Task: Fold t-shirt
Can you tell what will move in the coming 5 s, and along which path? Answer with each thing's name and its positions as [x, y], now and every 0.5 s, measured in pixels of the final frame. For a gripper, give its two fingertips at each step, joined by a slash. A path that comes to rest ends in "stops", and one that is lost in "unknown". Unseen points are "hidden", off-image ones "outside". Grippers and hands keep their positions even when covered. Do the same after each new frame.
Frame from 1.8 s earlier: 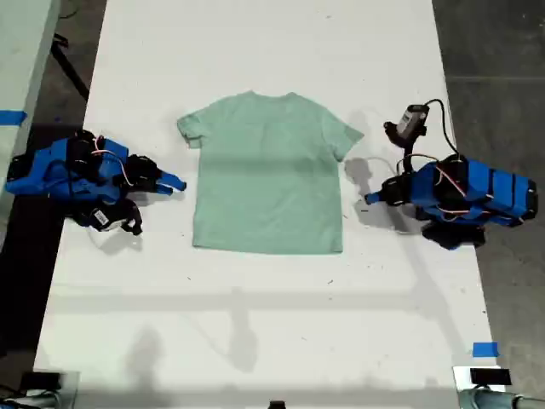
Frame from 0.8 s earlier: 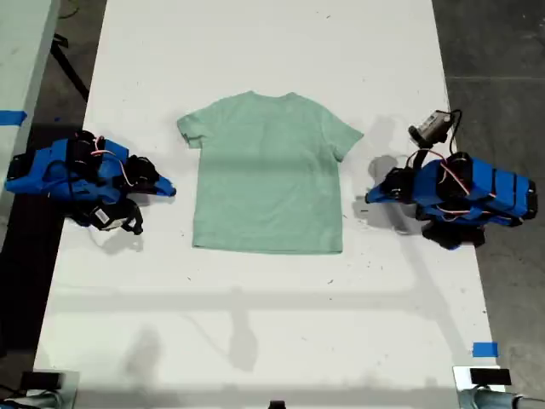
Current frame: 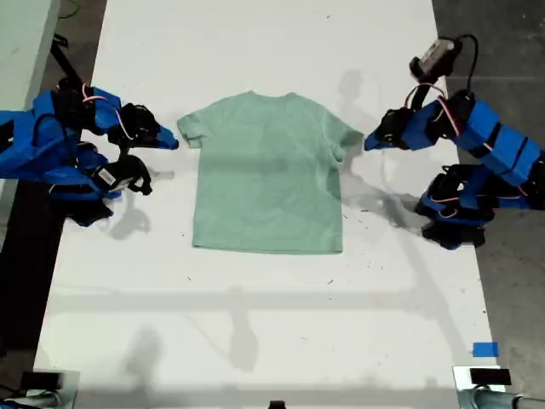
robot's left gripper: [176, 148]/[176, 148] [174, 110]/[178, 108] [173, 106]/[190, 101] [173, 107]/[191, 103] [173, 107]/[191, 103] [173, 109]/[190, 105] [172, 111]/[190, 108] [173, 114]/[191, 111] [176, 114]/[194, 111] [185, 118]/[202, 116] [197, 120]/[213, 118]
robot's right gripper: [369, 146]/[369, 146] [381, 109]/[379, 108] [383, 113]/[362, 109] [374, 130]/[354, 127] [369, 140]/[365, 139] [367, 123]/[366, 122] [325, 111]/[324, 111] [294, 137]/[292, 137] [313, 111]/[299, 109] [334, 124]/[324, 124] [340, 128]/[331, 128]

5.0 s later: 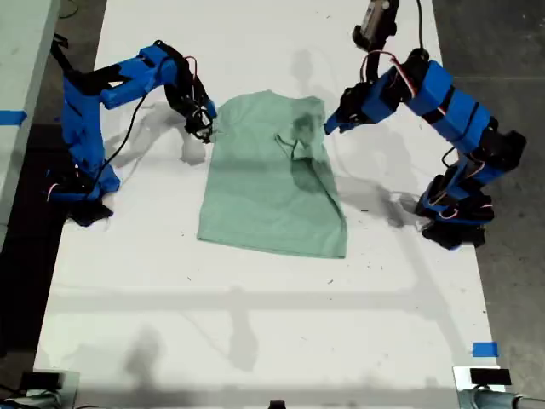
mint green t-shirt: [271, 176] [266, 174] stops
robot's left gripper: [197, 120]/[213, 118] [196, 118]/[197, 118] [215, 96]/[216, 96] [260, 114]/[261, 114] [268, 100]/[287, 98] [230, 131]/[247, 136] [196, 179]/[213, 188] [200, 185]/[217, 193] stops
robot's right gripper: [340, 128]/[331, 128] [346, 130]/[338, 129] [352, 133]/[345, 132] [363, 140]/[356, 138] [368, 154]/[362, 153] [360, 171]/[354, 171] [355, 188]/[337, 190] [343, 201]/[323, 205] [339, 211]/[323, 215] [336, 211]/[335, 212] [315, 195]/[314, 195]

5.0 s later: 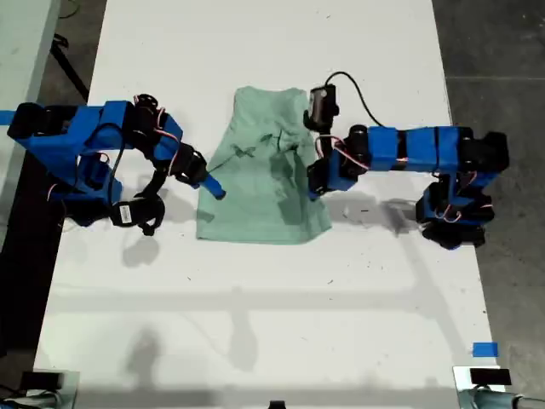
mint green t-shirt: [264, 170] [259, 170] [259, 170] [259, 170] [258, 170] [255, 171] [252, 172] [252, 172] [254, 173] stops
robot's left gripper: [201, 187]/[217, 196] [201, 188]/[217, 197] [199, 189]/[216, 198] [189, 195]/[208, 199] [194, 197]/[211, 200] [198, 197]/[199, 197] [198, 179]/[198, 179] [234, 196]/[235, 196] [246, 209]/[255, 212] [230, 168]/[247, 171] [169, 172]/[170, 172]
robot's right gripper: [315, 195]/[314, 195] [290, 212]/[289, 213] [295, 192]/[276, 195] [305, 192]/[289, 195] [306, 192]/[291, 195] [308, 194]/[293, 197] [308, 194]/[294, 197] [311, 194]/[296, 196] [315, 194]/[301, 196] [319, 192]/[306, 194] [347, 190]/[340, 191]

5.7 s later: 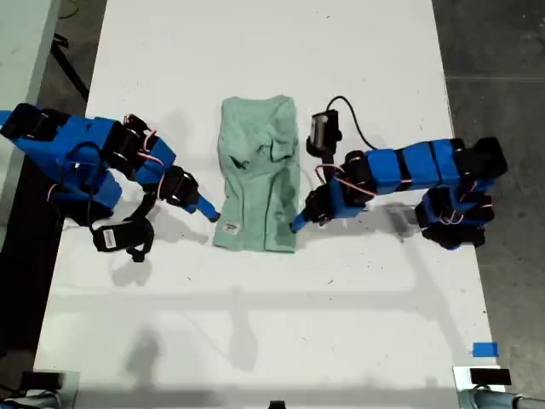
mint green t-shirt: [258, 174] [258, 174] [258, 174] [258, 174] [258, 174] [259, 175] [259, 167] [259, 157] [259, 149] stops
robot's left gripper: [195, 211]/[210, 218] [216, 229]/[232, 238] [216, 238]/[233, 246] [222, 239]/[223, 240] [224, 261]/[225, 261] [225, 242]/[225, 243] [234, 166]/[234, 166] [233, 139]/[234, 139] [223, 104]/[246, 101] [190, 108]/[209, 105] [175, 160]/[176, 160]
robot's right gripper: [321, 221]/[301, 224] [307, 233]/[288, 238] [301, 240]/[283, 245] [297, 242]/[295, 242] [301, 258]/[299, 258] [293, 235]/[291, 235] [294, 174]/[292, 175] [288, 142]/[287, 142] [299, 119]/[277, 119] [341, 110]/[325, 109] [364, 177]/[364, 177]

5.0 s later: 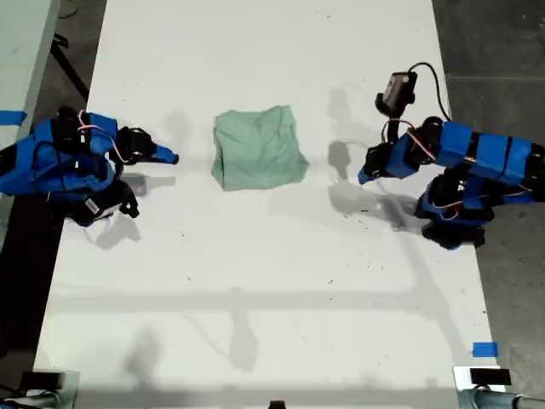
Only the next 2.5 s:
mint green t-shirt: [259, 149] [259, 149] [261, 143] [271, 118] stops
robot's left gripper: [175, 160]/[176, 160] [178, 183]/[178, 183] [174, 185]/[179, 183] stops
robot's right gripper: [364, 177]/[364, 177] [288, 170]/[288, 171] [259, 146]/[259, 146] [281, 106]/[281, 106] [291, 120]/[291, 120] [375, 188]/[374, 188]

